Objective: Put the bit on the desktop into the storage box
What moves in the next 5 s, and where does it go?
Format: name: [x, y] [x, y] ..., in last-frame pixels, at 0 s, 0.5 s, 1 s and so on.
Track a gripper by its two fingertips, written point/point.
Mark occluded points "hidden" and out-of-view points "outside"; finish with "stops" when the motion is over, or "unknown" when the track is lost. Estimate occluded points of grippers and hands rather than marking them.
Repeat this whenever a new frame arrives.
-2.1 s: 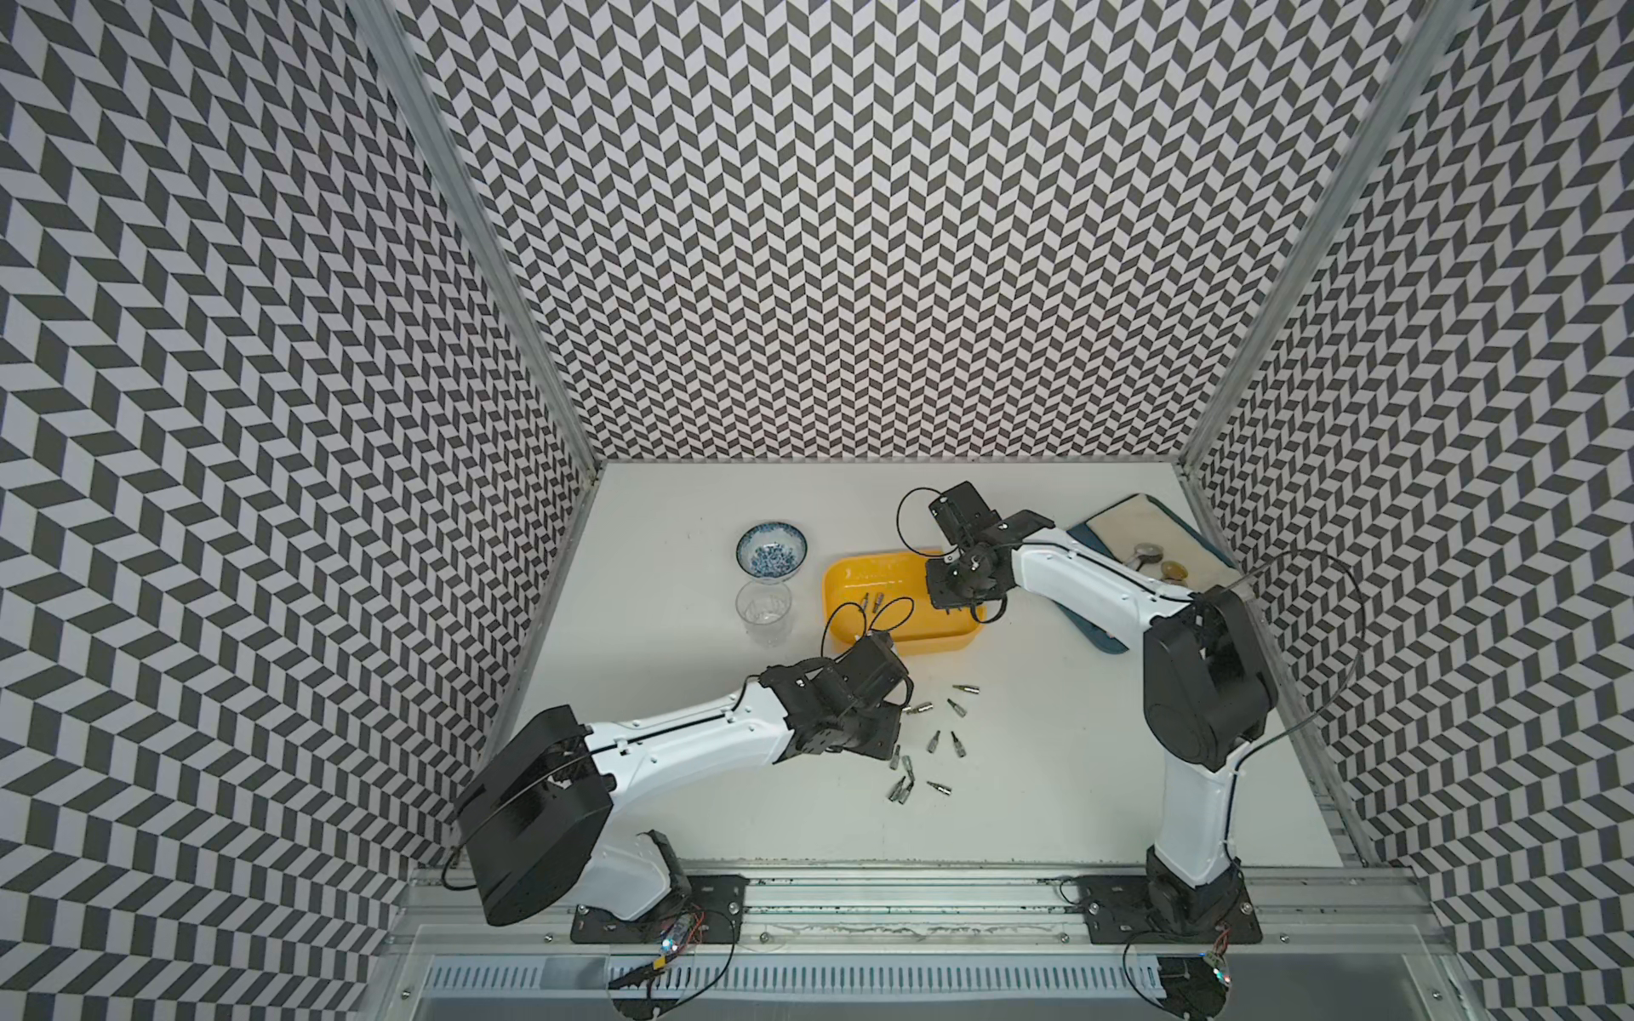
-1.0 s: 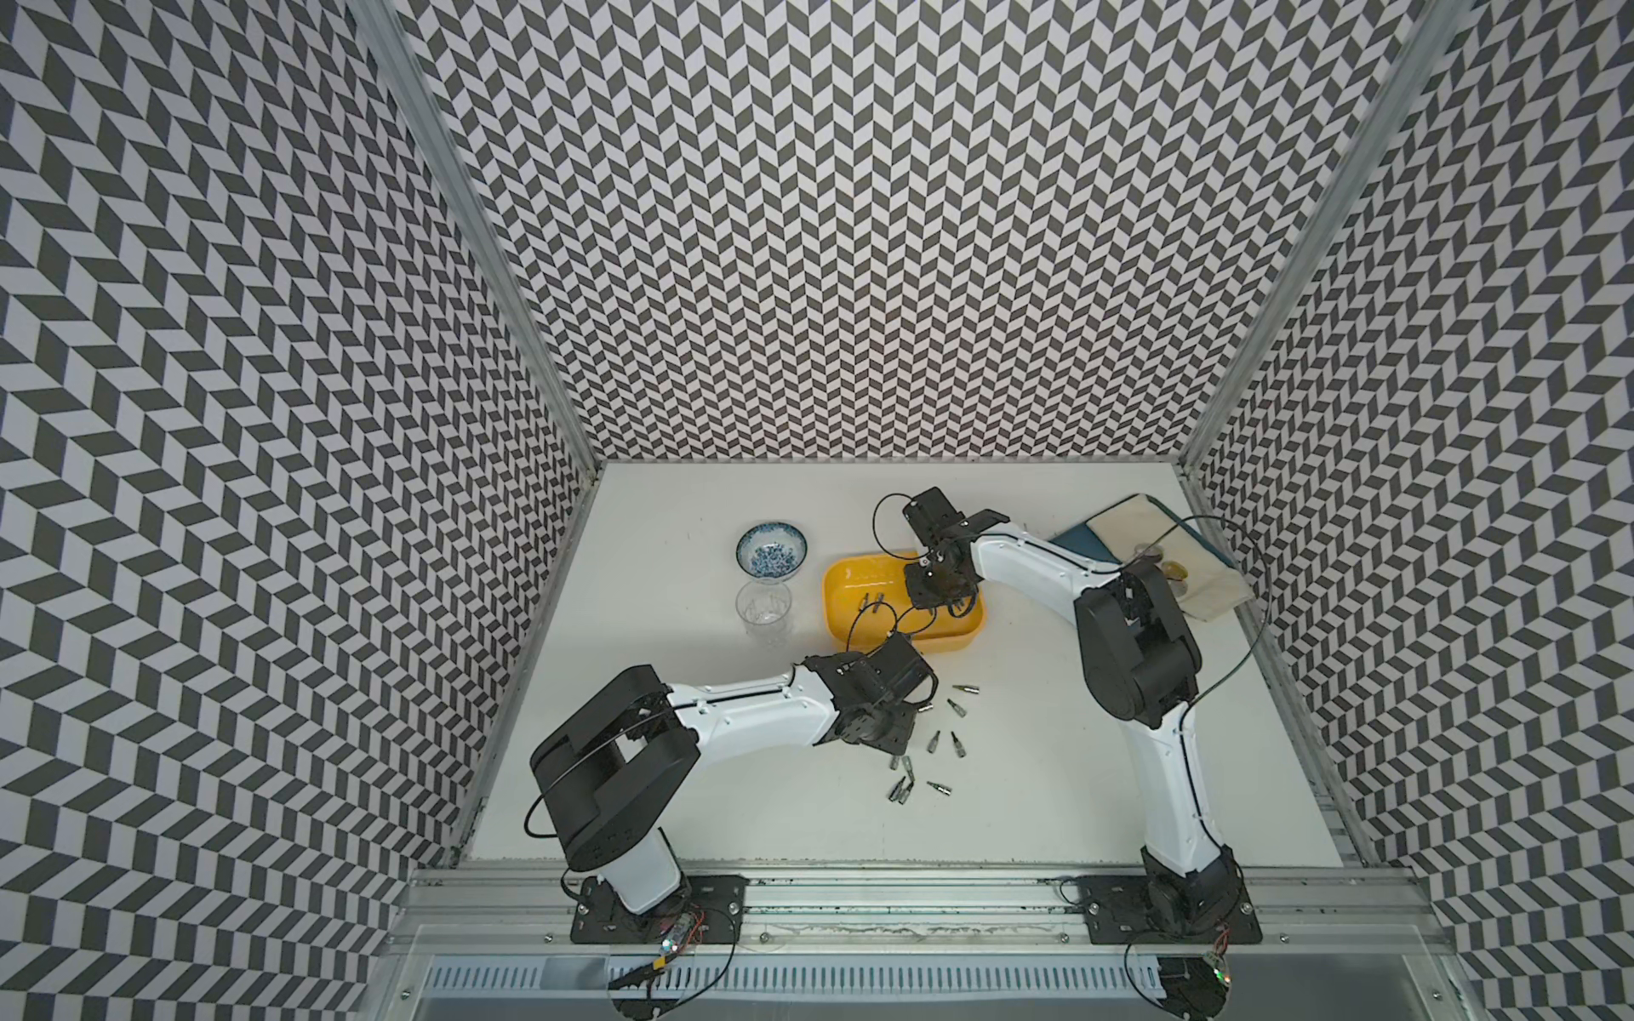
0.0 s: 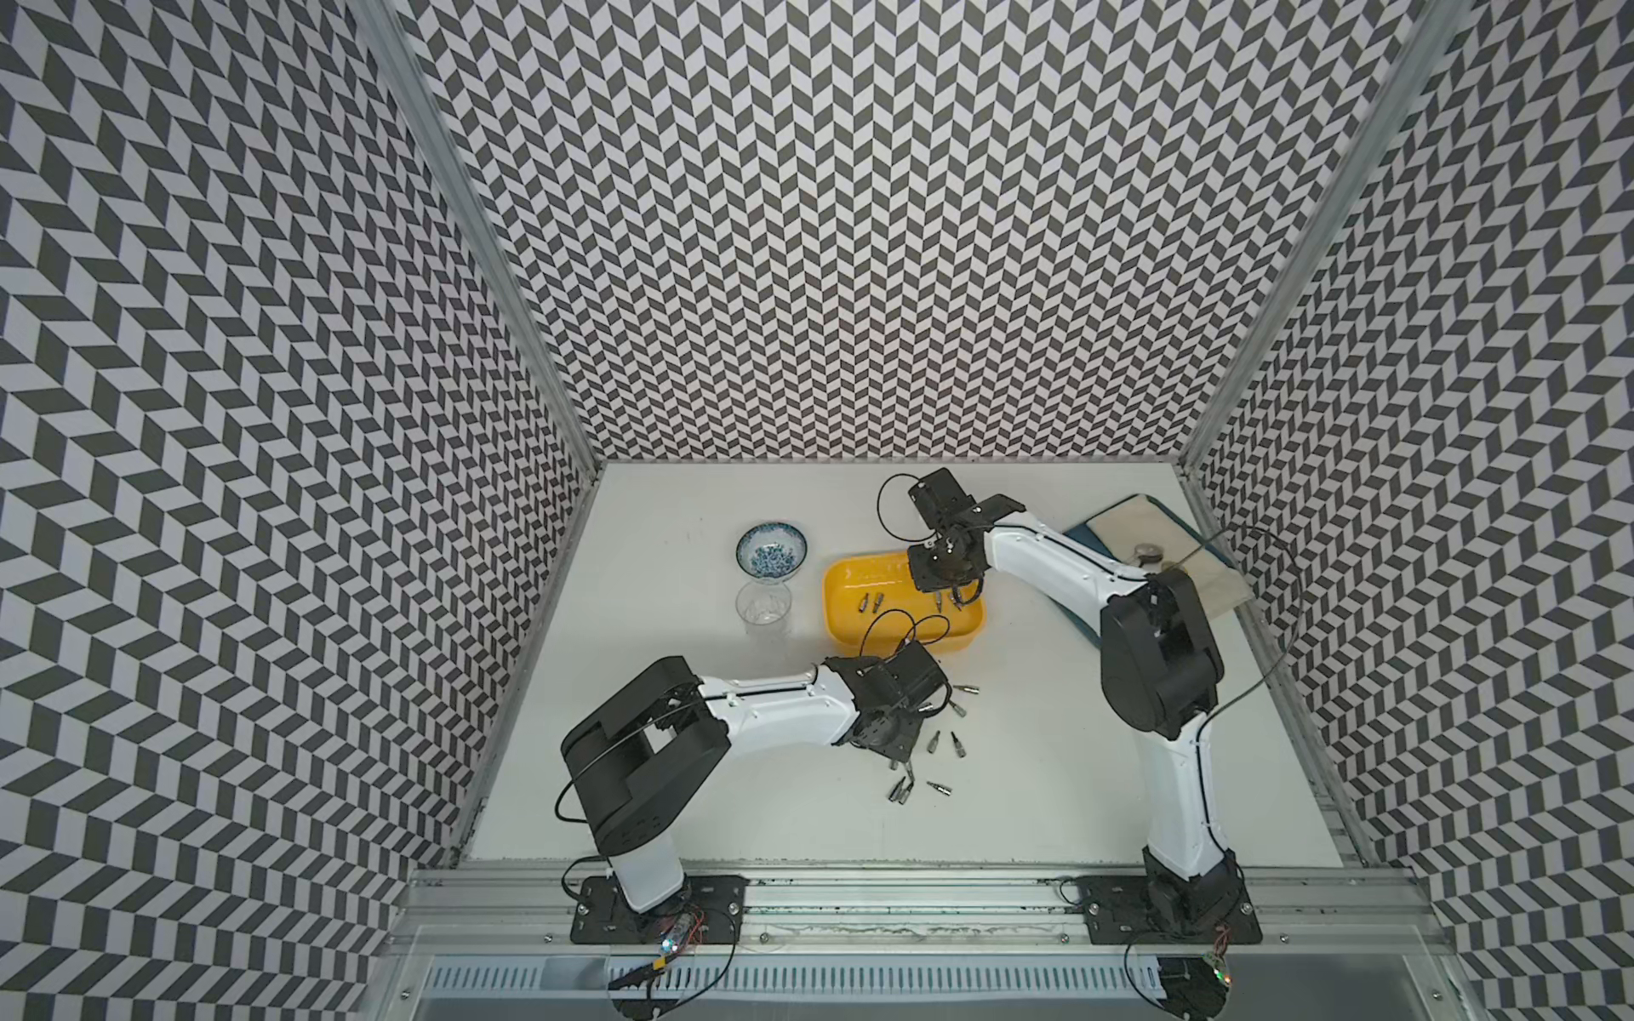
robot's left gripper: [884, 731]/[896, 736] [885, 735]/[890, 737] [897, 655]/[902, 656] [921, 609]/[926, 610] [925, 597]/[930, 599] [926, 604]/[930, 605] [926, 604]/[931, 606] [920, 603]/[938, 608] [908, 540]/[930, 544] [837, 594]/[860, 596] [815, 619]/[843, 619]
robot's right gripper: [922, 578]/[939, 575] [959, 597]/[984, 595] [998, 668]/[1027, 668] [984, 722]/[1008, 719] [954, 743]/[975, 737] [952, 750]/[970, 744] [947, 747]/[962, 741] [949, 747]/[960, 742] [952, 742]/[956, 741] [940, 680]/[940, 680] [955, 728]/[976, 720]

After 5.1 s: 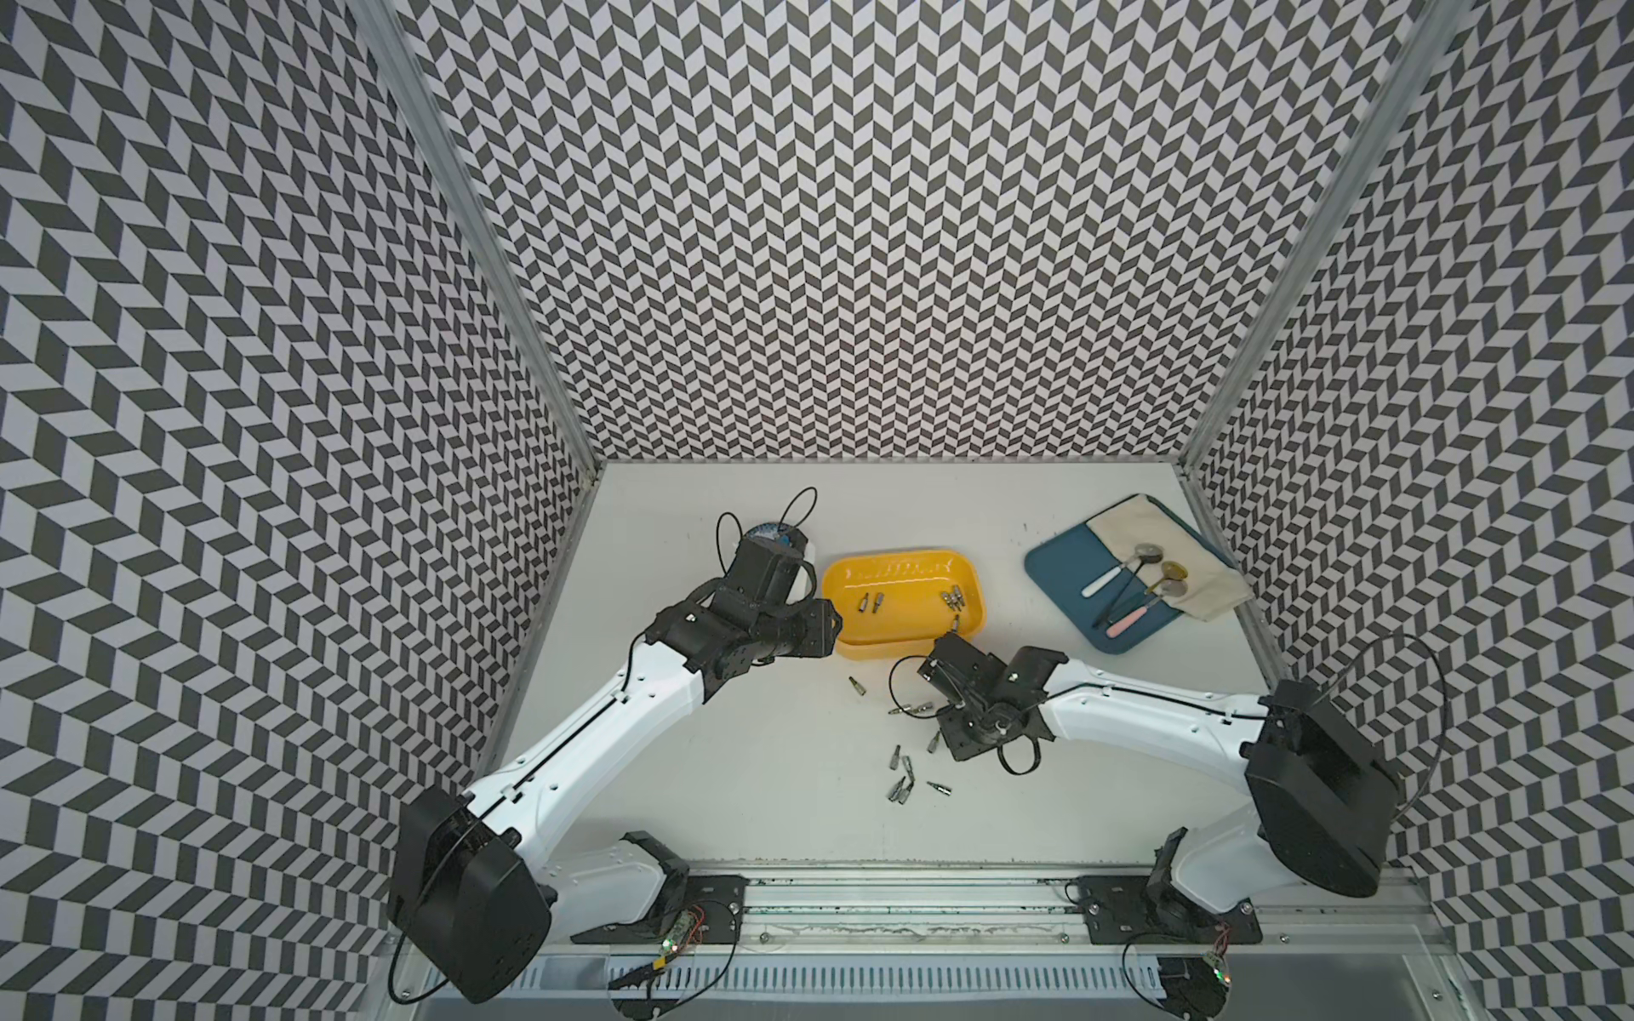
robot's left gripper: [814, 624]/[841, 624] [810, 632]/[839, 631] [809, 633]/[838, 633] [799, 660]/[828, 660] [825, 711]/[853, 712] [844, 749]/[872, 753] [864, 760]/[892, 768] [874, 764]/[902, 773] [878, 774]/[905, 786] stops
robot's right gripper: [954, 737]/[976, 729] [949, 751]/[967, 743] [949, 756]/[964, 749] [948, 750]/[954, 747] [915, 629]/[921, 627] [923, 597]/[928, 596] [928, 609]/[934, 607] [927, 613]/[933, 611] [922, 611]/[935, 607] [920, 597]/[936, 592] [923, 581]/[940, 576]

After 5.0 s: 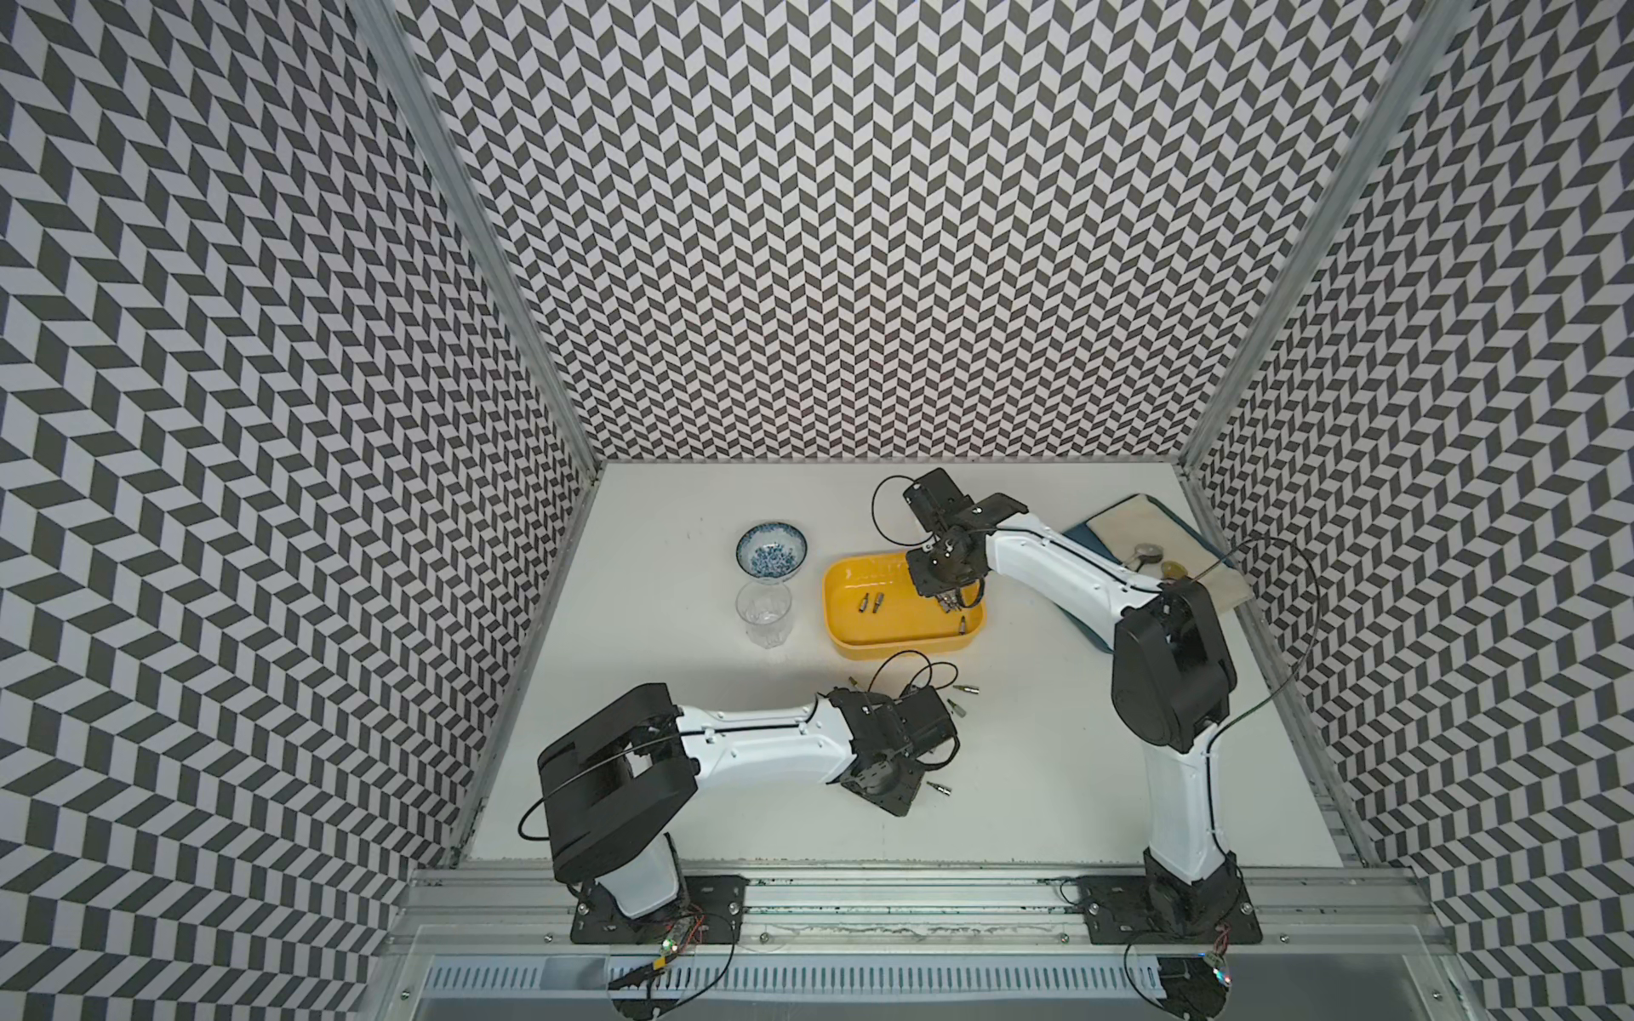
robot's left gripper: [875, 781]/[901, 795] [880, 784]/[901, 796] [889, 789]/[895, 792] [891, 712]/[897, 714] [882, 591]/[887, 592] [901, 595]/[906, 597] [902, 611]/[906, 612] [901, 615]/[908, 617] [898, 601]/[920, 608] [866, 586]/[892, 592] [815, 653]/[843, 656]
robot's right gripper: [923, 581]/[940, 576] [936, 580]/[954, 576] [968, 611]/[990, 607] [975, 681]/[1004, 677] [980, 707]/[1010, 704] [956, 745]/[984, 736] [942, 783]/[965, 770] [944, 799]/[964, 785] [941, 800]/[960, 786] [936, 792]/[946, 784] [929, 763]/[933, 761]

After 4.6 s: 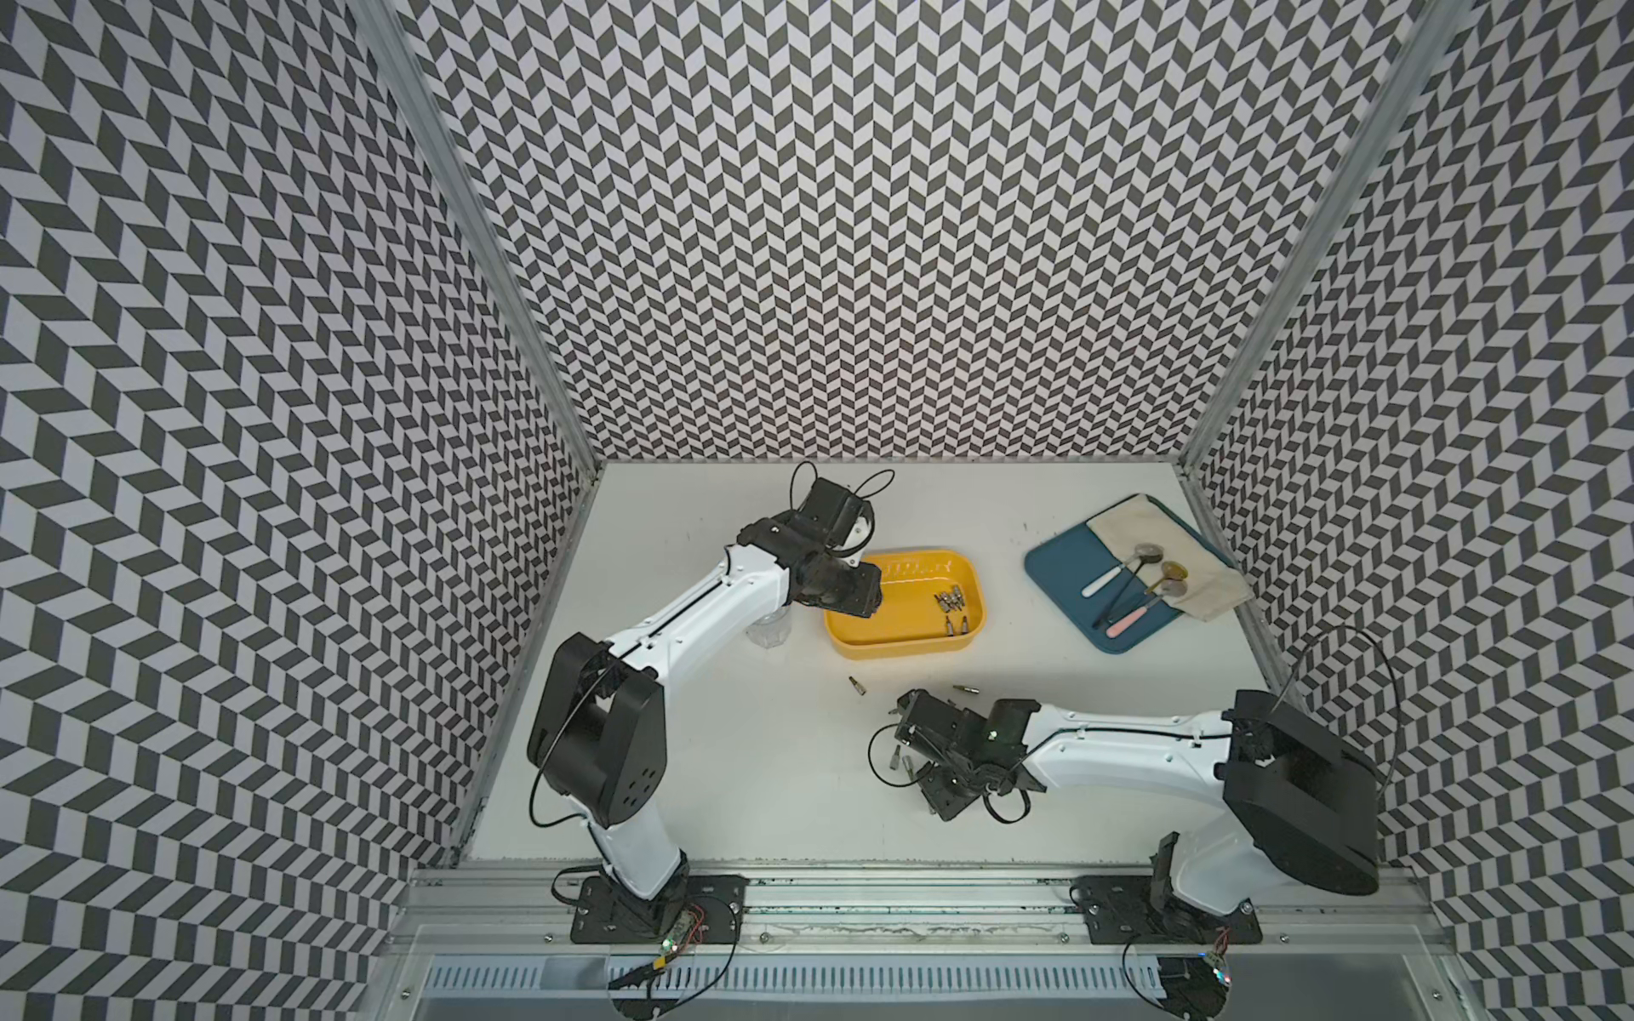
robot's left gripper: [854, 596]/[881, 602] [810, 667]/[839, 670] [825, 728]/[854, 731] [879, 784]/[910, 792] [916, 797]/[948, 809] [922, 801]/[953, 815] [919, 807]/[947, 820] [921, 806]/[941, 816] [928, 809]/[934, 812] [924, 805]/[930, 808] [893, 663]/[899, 664]
robot's right gripper: [938, 789]/[944, 784] [920, 738]/[925, 735] [922, 593]/[926, 592] [914, 601]/[918, 600] [915, 611]/[920, 608] [910, 614]/[925, 607] [910, 614]/[926, 607] [911, 608]/[927, 601] [910, 603]/[930, 595] [929, 595]/[957, 587] [967, 638]/[1001, 633]

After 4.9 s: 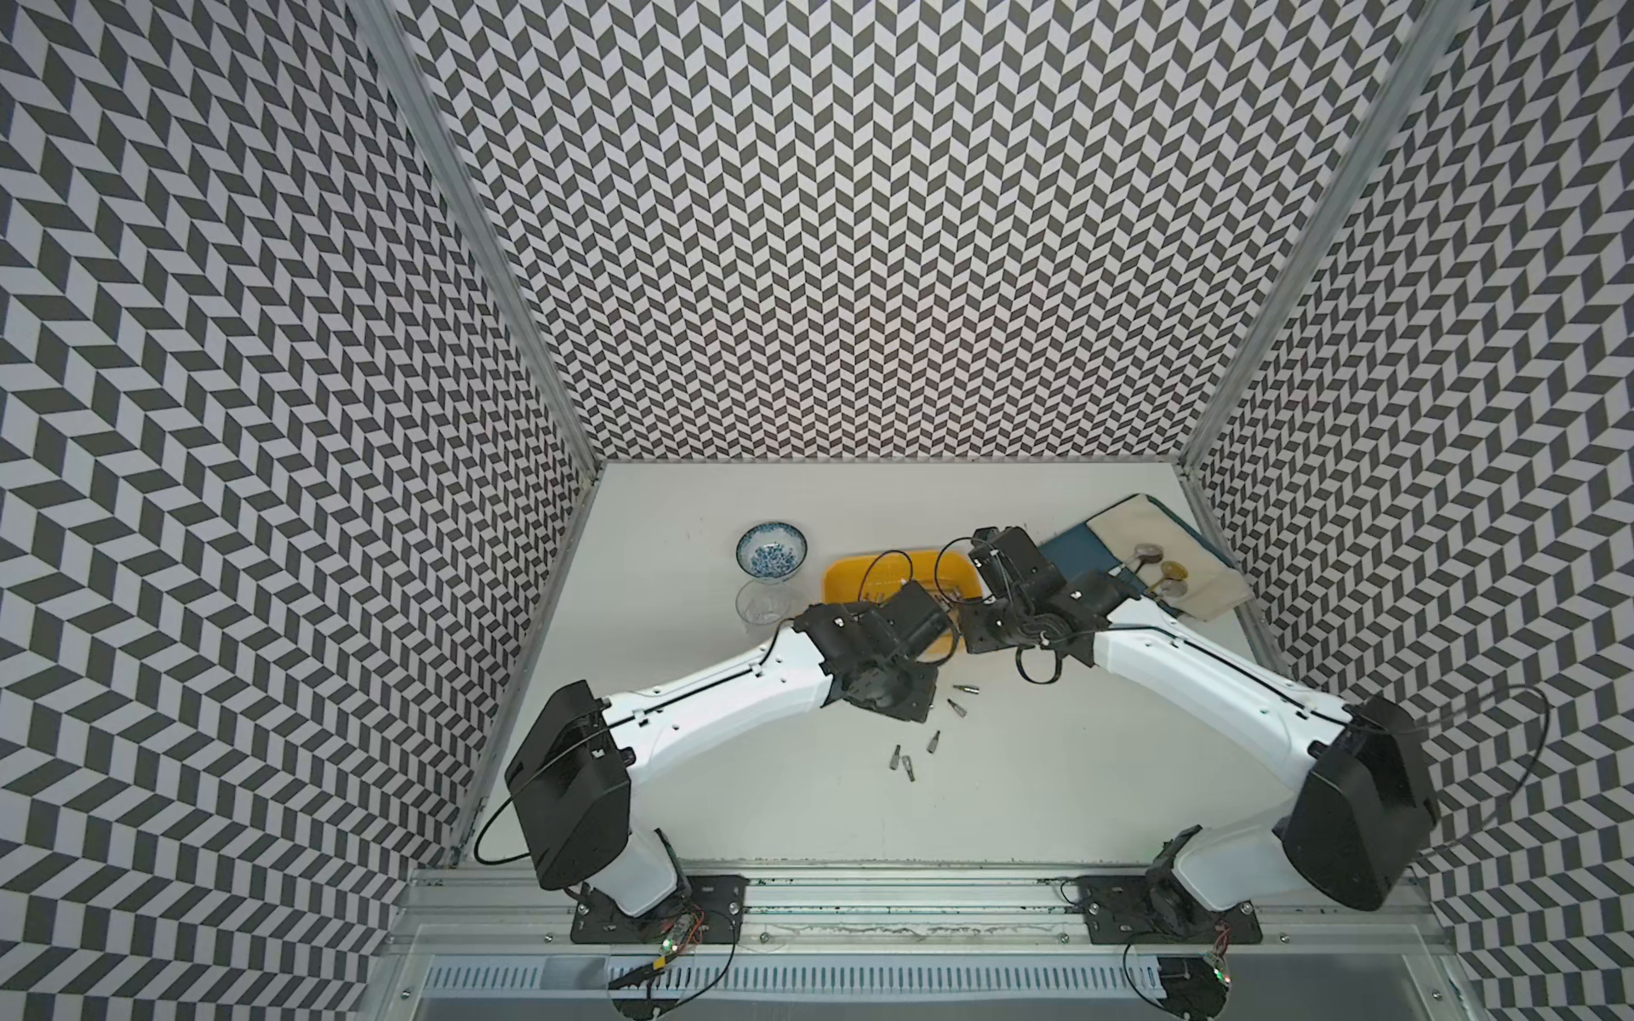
robot's left gripper: [908, 698]/[914, 700] [871, 604]/[876, 605] [897, 592]/[902, 594] [901, 604]/[906, 605] [903, 608]/[909, 609] [894, 602]/[914, 606] [845, 514]/[873, 516] [811, 605]/[840, 606] [804, 673]/[834, 672] [823, 717]/[854, 718] [848, 739]/[878, 744]
robot's right gripper: [960, 626]/[992, 620] [979, 675]/[1013, 670] [964, 718]/[995, 710] [954, 725]/[981, 717] [950, 718]/[973, 709] [947, 714]/[965, 706] [949, 714]/[956, 711] [949, 711]/[954, 709] [926, 612]/[932, 610] [922, 591]/[926, 589] [922, 608]/[926, 606]

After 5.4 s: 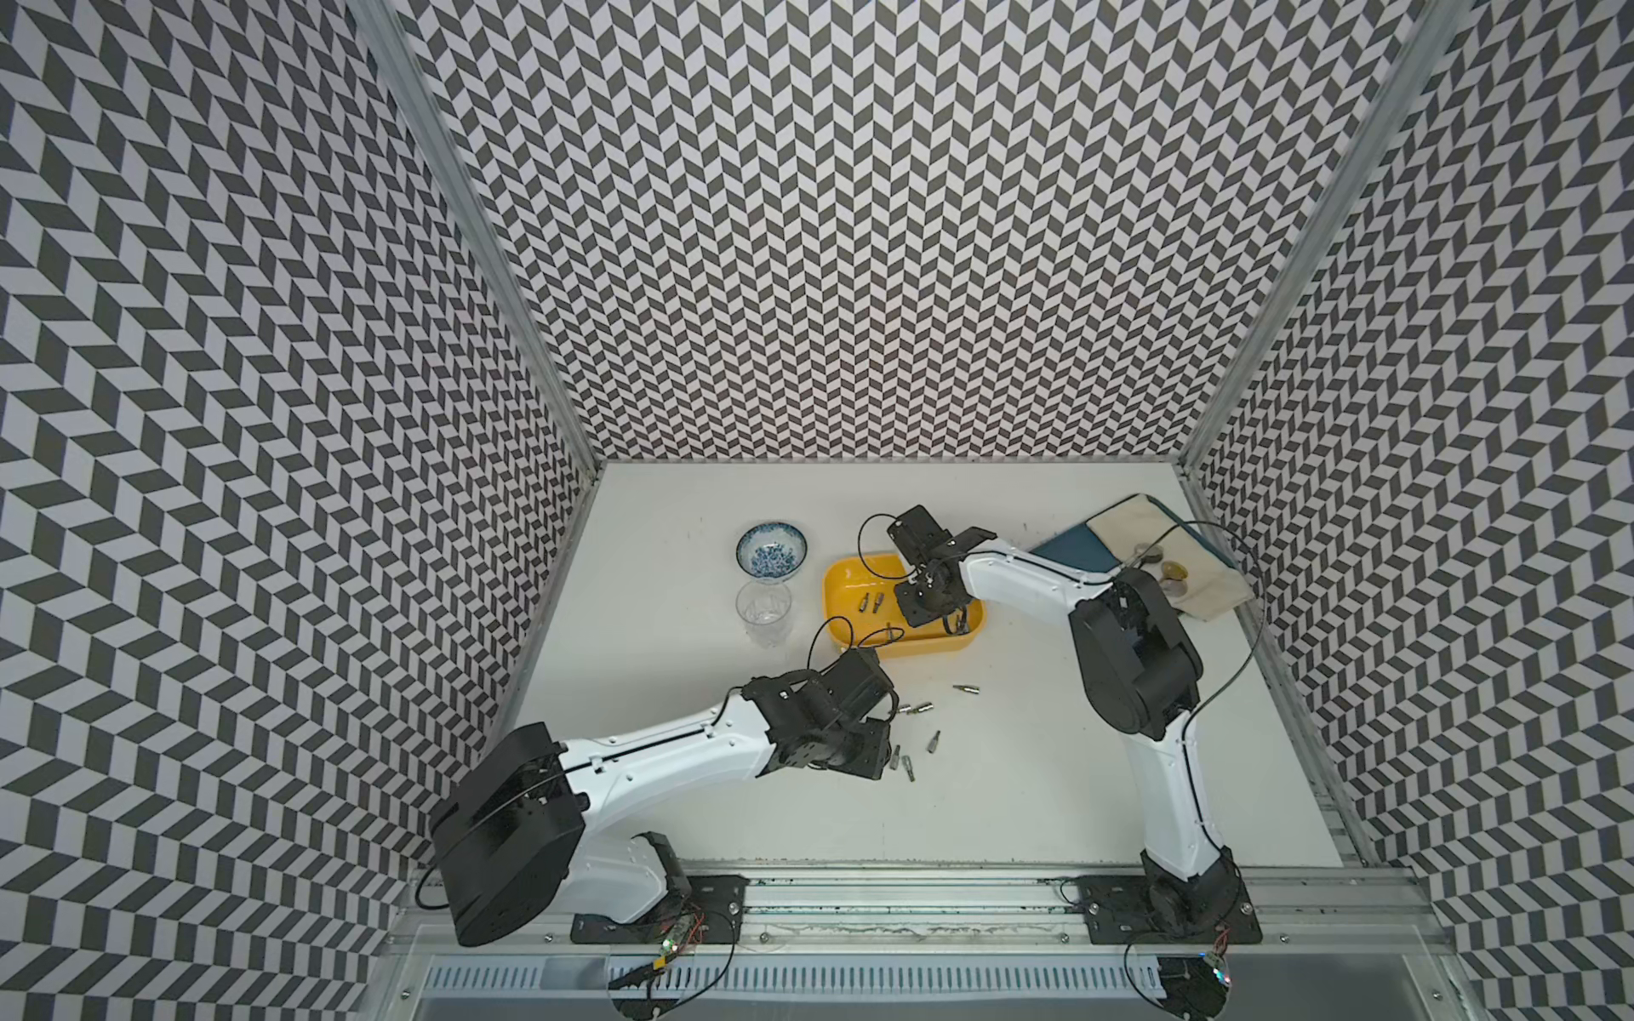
robot's left gripper: [859, 750]/[888, 756] [872, 753]/[898, 760] [883, 753]/[909, 762] [884, 755]/[910, 764] [882, 755]/[907, 764] [879, 758]/[902, 767] [881, 755]/[899, 763] [885, 759]/[895, 763] [887, 761]/[892, 764] [888, 627]/[893, 629] [868, 604]/[873, 606]
robot's right gripper: [920, 608]/[925, 606] [916, 609]/[929, 604] [916, 596]/[931, 590] [920, 592]/[934, 587] [920, 588]/[935, 583] [920, 588]/[935, 582] [922, 583]/[937, 578] [928, 567]/[944, 562] [958, 593]/[981, 587] [984, 622]/[1012, 619] [965, 689]/[992, 685]

